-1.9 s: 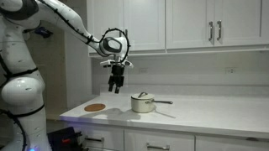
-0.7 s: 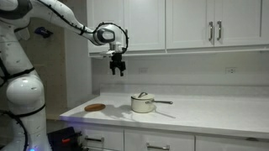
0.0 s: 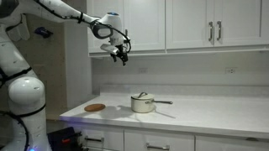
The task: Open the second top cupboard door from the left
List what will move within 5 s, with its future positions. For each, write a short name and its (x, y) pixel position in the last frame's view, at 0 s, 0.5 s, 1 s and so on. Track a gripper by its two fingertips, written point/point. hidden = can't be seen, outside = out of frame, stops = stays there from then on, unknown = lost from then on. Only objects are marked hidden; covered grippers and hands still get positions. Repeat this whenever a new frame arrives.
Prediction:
gripper: (124, 65)/(116, 61) (121, 58)/(112, 55) (120, 51)/(110, 50) (120, 46)/(110, 47) (123, 45)/(115, 46) (128, 43)/(119, 45) (131, 40)/(123, 42) (132, 39)/(126, 41) (130, 40)/(128, 41) stops

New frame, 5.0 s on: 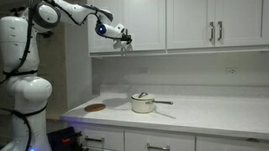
white cupboard door with metal handle: (144, 25) (144, 25) (144, 25) (144, 25) (145, 25) (145, 24) (145, 24) (145, 24) (146, 24) (147, 23) (150, 23)
gripper: (130, 40)/(130, 41) (131, 41)/(130, 41) (131, 40)/(130, 40) (131, 40)/(131, 40) (131, 40)/(130, 40) (130, 39)/(130, 39) (131, 38)/(130, 38) (131, 37)/(131, 37) (133, 34)/(133, 34) (138, 32)/(138, 32) (146, 30)/(143, 30)

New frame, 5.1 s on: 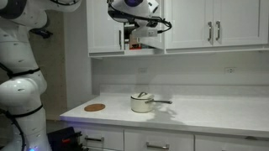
white cupboard door with metal handle: (151, 23) (156, 22) (154, 23) (154, 23) (154, 23) (155, 23) (157, 22) stops
gripper: (152, 29)/(146, 29) (169, 25)/(155, 28) (165, 25)/(153, 29) (163, 25)/(150, 29) (162, 25)/(150, 29) (166, 25)/(153, 29) (170, 25)/(156, 28) stops

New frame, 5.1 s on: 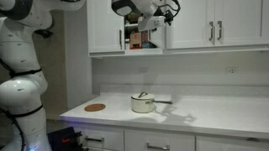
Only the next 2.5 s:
white cupboard door with metal handle: (157, 22) (157, 22) (161, 22) (166, 22) (168, 22) (168, 22)
gripper: (170, 24)/(156, 28) (170, 24)/(156, 28) (174, 14)/(159, 19) stops

